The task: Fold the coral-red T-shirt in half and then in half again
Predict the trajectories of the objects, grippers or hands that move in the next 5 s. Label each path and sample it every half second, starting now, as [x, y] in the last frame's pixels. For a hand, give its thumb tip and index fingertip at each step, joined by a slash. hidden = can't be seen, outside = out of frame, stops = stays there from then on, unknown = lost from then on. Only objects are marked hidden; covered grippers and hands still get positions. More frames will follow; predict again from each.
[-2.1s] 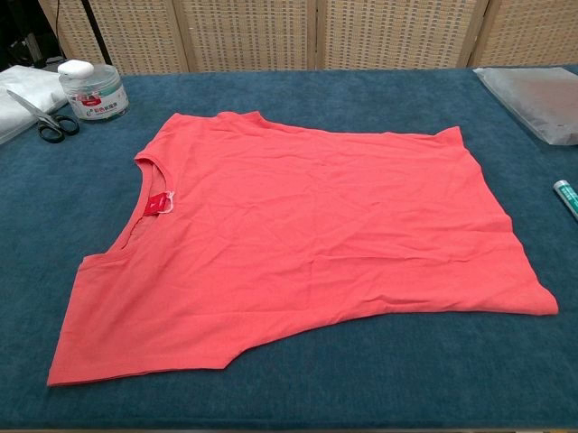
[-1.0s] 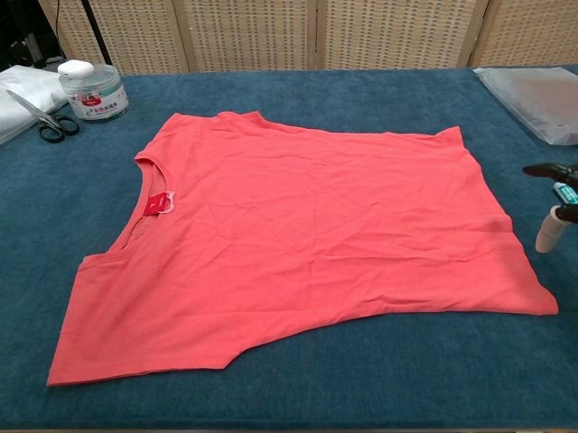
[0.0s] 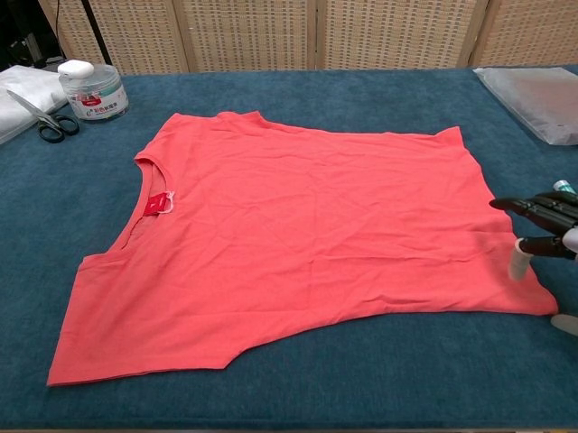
left robot hand: outside outside outside outside [1, 368]/[50, 297] [22, 388]/[68, 324] [45, 386]/[88, 325] [67, 381]/[107, 327] [74, 377]/[105, 331] [81, 341]/[101, 328] [84, 317]/[99, 327]
right robot hand: [553, 320]/[515, 279] [543, 310]/[519, 285] [535, 295]/[523, 288] [535, 292]/[524, 285] [535, 290]/[524, 284] [536, 289]/[525, 284] [537, 288]/[526, 282] stops

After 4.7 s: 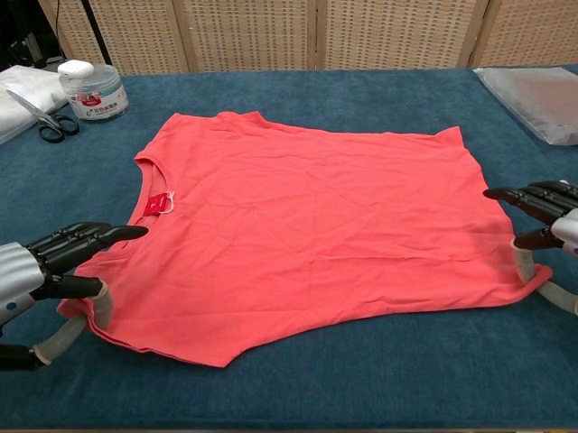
coral-red T-shirt: [292, 235] [292, 233] [288, 233] [282, 237] [268, 281] [271, 310] [278, 298] [270, 258] [269, 236] [272, 226] [268, 213]
left robot hand: [85, 318]/[101, 326] [84, 317]/[98, 328] [56, 310]/[72, 318] [26, 304]/[44, 312] [0, 347]/[0, 350] [0, 392]/[0, 394] [0, 329]/[0, 325] [30, 181]/[44, 182] [82, 133]/[96, 135] [106, 123]/[118, 126] [105, 105]/[118, 108]
right robot hand: [538, 285]/[527, 281] [538, 285]/[527, 280] [534, 292]/[521, 285] [532, 305]/[517, 299] [552, 373]/[535, 370] [571, 423]/[552, 422] [554, 370]/[536, 367] [495, 240]/[480, 237] [455, 194]/[444, 190] [444, 188]/[436, 183] [459, 184]/[452, 179]

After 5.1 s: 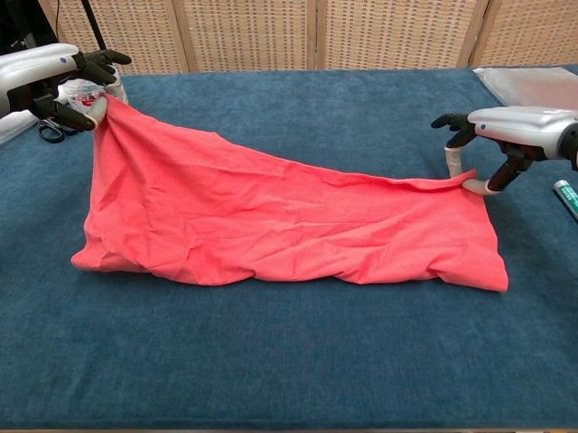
coral-red T-shirt: [266, 210] [269, 212] [270, 214] [280, 222] stops
left robot hand: [104, 101]/[117, 104] [114, 101]/[125, 106] [116, 112]/[126, 115] [139, 152]/[154, 120] [126, 142]/[144, 93] [65, 188]/[94, 176] [69, 207]/[96, 195] [79, 218]/[107, 198] [88, 219]/[112, 199] [96, 218]/[115, 200] [101, 213]/[115, 201]
right robot hand: [463, 183]/[456, 178] [500, 216]/[445, 139] [539, 194]/[487, 99] [576, 176]/[539, 85] [576, 171]/[562, 81] [576, 176]/[558, 86] [576, 176]/[560, 84] [576, 174]/[561, 82] [576, 171]/[563, 79] [576, 168]/[565, 76] [576, 165]/[566, 73]

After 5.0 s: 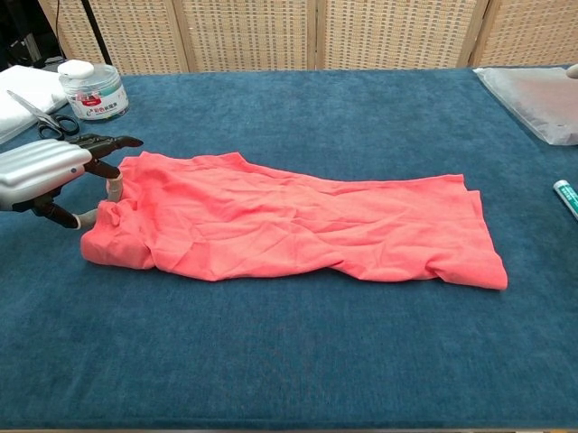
coral-red T-shirt: [283, 222] [281, 221] [237, 220] [136, 219] [83, 216] [116, 205] [162, 199] [188, 213] [196, 217] [203, 222] [204, 221]
left robot hand: [101, 213]/[115, 201] [97, 207]/[108, 199] [38, 189]/[49, 184] outside outside outside [138, 108]/[153, 103] [234, 143]/[246, 140] [281, 167]/[293, 165] [294, 213]/[305, 208] [283, 200]/[316, 128]
right robot hand: [576, 165]/[566, 73] [576, 163]/[568, 70] [576, 165]/[565, 73] [576, 168]/[561, 77] [576, 167]/[559, 75] [576, 159]/[565, 67] [576, 155]/[567, 62] [576, 152]/[573, 59] [576, 152]/[574, 58] [576, 154]/[571, 61] [576, 157]/[568, 65]

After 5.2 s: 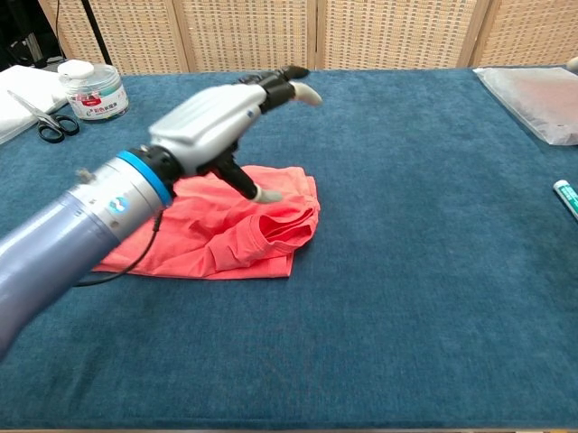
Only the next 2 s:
left robot hand: [280, 196]/[320, 102] [232, 216]/[275, 121] [281, 258]/[332, 165] [273, 235]/[317, 136] [167, 170]/[200, 65]

